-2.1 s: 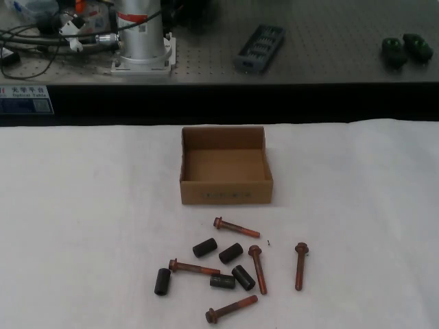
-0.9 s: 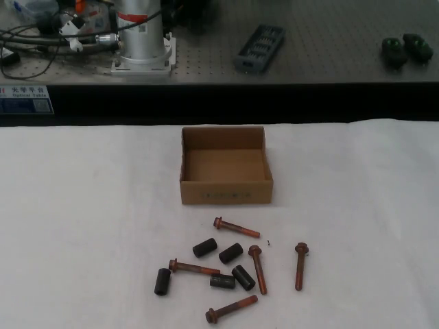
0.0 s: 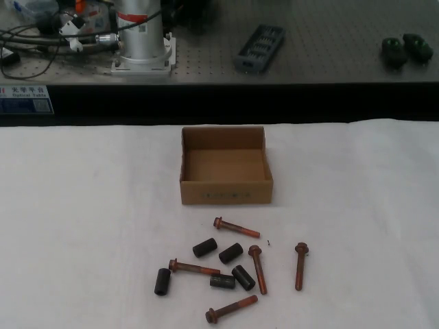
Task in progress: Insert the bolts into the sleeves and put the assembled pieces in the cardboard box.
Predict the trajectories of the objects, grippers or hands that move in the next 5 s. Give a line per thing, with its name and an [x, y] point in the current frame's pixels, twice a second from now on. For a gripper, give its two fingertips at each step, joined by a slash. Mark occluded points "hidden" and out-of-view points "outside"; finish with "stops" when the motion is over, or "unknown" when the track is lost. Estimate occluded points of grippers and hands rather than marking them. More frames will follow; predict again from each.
robot's left gripper: [2, 305]/[3, 306] [14, 299]/[15, 299] [37, 220]/[38, 220] [127, 193]/[128, 193] [183, 190]/[183, 190] [175, 204]/[199, 204] [175, 223]/[195, 224] [178, 228]/[198, 230] [184, 244]/[203, 247] [187, 243]/[198, 243] [179, 172]/[192, 174]
robot's right gripper: outside outside [410, 191]/[412, 191] [363, 194]/[365, 194] [365, 205]/[367, 204] [366, 210]/[368, 210] [366, 211]/[369, 211] [368, 216]/[370, 216] [369, 223]/[371, 223] [369, 223]/[371, 223] [369, 193]/[371, 192]

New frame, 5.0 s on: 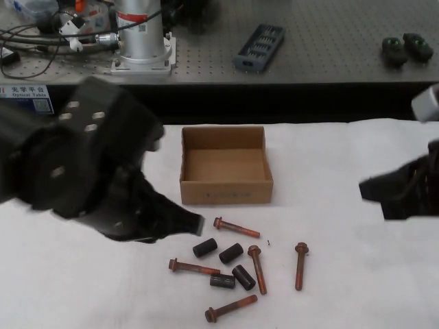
black sleeve: hidden [119, 265] [95, 283] [87, 305] [85, 312] [86, 314] [90, 317] [102, 310] [159, 295] [217, 281] [253, 263]
rusty bolt: [194, 268] [194, 268] [194, 268] [194, 268] [194, 268] [194, 268] [194, 264] [195, 229] [250, 190] [305, 152] [325, 136]
robot's left gripper: [179, 172]/[192, 174] [140, 205]/[153, 208] [97, 223]/[110, 228] [80, 248]/[92, 257] [79, 259]/[91, 268] [81, 261]/[93, 270] [85, 265]/[96, 275] [90, 257]/[102, 270] [146, 250]/[155, 264] [190, 249]/[197, 264] [254, 224]/[261, 240]
robot's right gripper: [369, 193]/[371, 192] [311, 184]/[313, 182] [234, 199]/[236, 198] [186, 216]/[197, 202] [168, 260]/[178, 243] [174, 268]/[184, 250] [177, 271]/[183, 261] [174, 230]/[178, 224] [239, 227]/[245, 220] [301, 141]/[308, 135] [347, 90]/[351, 86]

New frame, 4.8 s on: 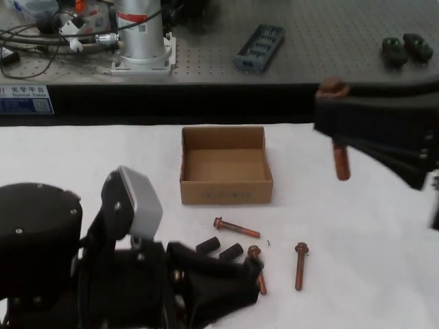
black sleeve: [251, 272] [256, 250] [261, 228] [263, 223] [266, 218] [268, 212] hidden [235, 164] [226, 116] [217, 119] [209, 137]
rusty bolt: [338, 129] [305, 146] [273, 163] [273, 165] [272, 167] [272, 167] [260, 196] [239, 183] [225, 127] [216, 127] [209, 142]
robot's left gripper: [246, 243]/[253, 259] [256, 202]/[263, 219] [255, 188]/[263, 205] [255, 172]/[263, 191] [256, 171]/[263, 190] [254, 163]/[262, 182] [246, 144]/[256, 162] [224, 110]/[236, 121] [230, 54]/[244, 58] outside/[243, 0] [221, 20]/[232, 21]
robot's right gripper: [338, 97]/[343, 91] [318, 143]/[321, 137] [269, 140]/[273, 134] [271, 137]/[275, 131] [274, 131]/[278, 126] [265, 152]/[270, 147] [259, 171]/[272, 158] [288, 146]/[308, 136] [375, 191]/[378, 190] [389, 211]/[391, 209] [389, 214]/[392, 212]

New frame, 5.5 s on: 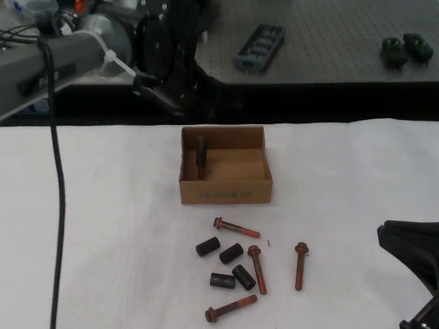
black sleeve: [201, 156] [193, 162] [193, 162] [193, 162] [193, 162] [193, 162] hidden hidden hidden hidden [193, 162]
rusty bolt: [201, 158] [193, 160] [192, 160] [192, 160] [192, 160] [192, 160] hidden hidden hidden hidden [192, 160]
rusty bolt: [236, 228] [236, 228] [236, 228] [236, 228] [236, 228] [236, 228] [235, 230] [234, 232] [249, 230] [274, 226] [299, 221]
robot's left gripper: [216, 57]/[228, 58] [218, 77]/[228, 78] [203, 64]/[209, 64] [159, 66]/[167, 67] [108, 141]/[117, 143] [70, 190]/[79, 191] [68, 224]/[77, 226] [68, 228]/[76, 230] [68, 228]/[76, 230] [84, 231]/[92, 235] [150, 175]/[166, 187]
robot's right gripper: [391, 234]/[393, 232] [391, 235]/[394, 234] [379, 229]/[382, 227] [327, 197]/[329, 196] [269, 160]/[281, 154] [240, 177]/[249, 168] [234, 215]/[242, 206] [222, 234]/[229, 225] [231, 233]/[233, 230] [232, 196]/[234, 194] [279, 209]/[282, 207]

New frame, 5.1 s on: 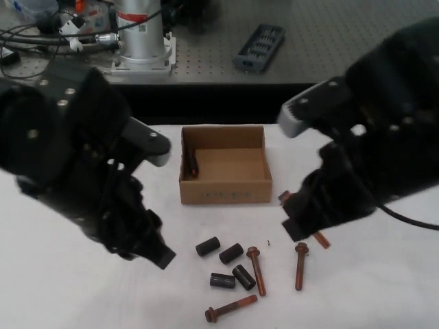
black sleeve: [208, 247] [208, 247] [208, 247] [208, 247] [206, 247] [198, 259] hidden hidden [269, 306] [279, 261] [287, 233]
rusty bolt: [305, 220] [383, 243] [436, 247] [438, 249] [438, 249] [438, 249] hidden hidden [325, 178] [314, 183] [309, 179]
robot's left gripper: [163, 176]/[180, 190] [217, 176]/[228, 189] [222, 190]/[233, 204] [227, 196]/[236, 210] [237, 202]/[244, 212] [229, 214]/[236, 221] [241, 167]/[250, 172] [230, 167]/[240, 175] [275, 235]/[284, 253] [283, 200]/[294, 218] [284, 157]/[296, 177]
robot's right gripper: [290, 208]/[293, 206] [383, 229]/[387, 227] outside outside outside outside outside [391, 145]/[394, 142] [331, 155]/[332, 151] [329, 155]/[330, 151] [319, 151]/[321, 147]

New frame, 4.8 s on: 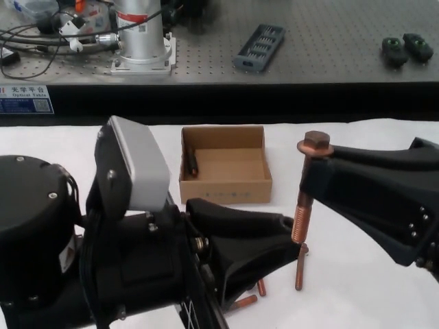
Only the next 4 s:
black sleeve: [285, 233] [289, 234] [294, 234] [296, 232] [296, 229] [297, 224] [298, 224] hidden [294, 167]
rusty bolt: [308, 186] [311, 167] [314, 148] [310, 149] [301, 166] [300, 166] [299, 167] [325, 155] [327, 115]
robot's left gripper: [284, 171]/[296, 190] [285, 148]/[297, 170] [290, 158]/[301, 181] [288, 160]/[300, 182] [288, 158]/[299, 180] [285, 147]/[297, 168] [282, 142]/[294, 164] [274, 122]/[288, 143] [261, 79]/[276, 101]
robot's right gripper: [316, 161]/[317, 157] [319, 143]/[321, 139] [309, 116]/[311, 112] [318, 126]/[320, 122] [304, 145]/[306, 141] [303, 146]/[305, 142] [294, 160]/[295, 156] [286, 186]/[293, 166] [338, 172]/[349, 155]

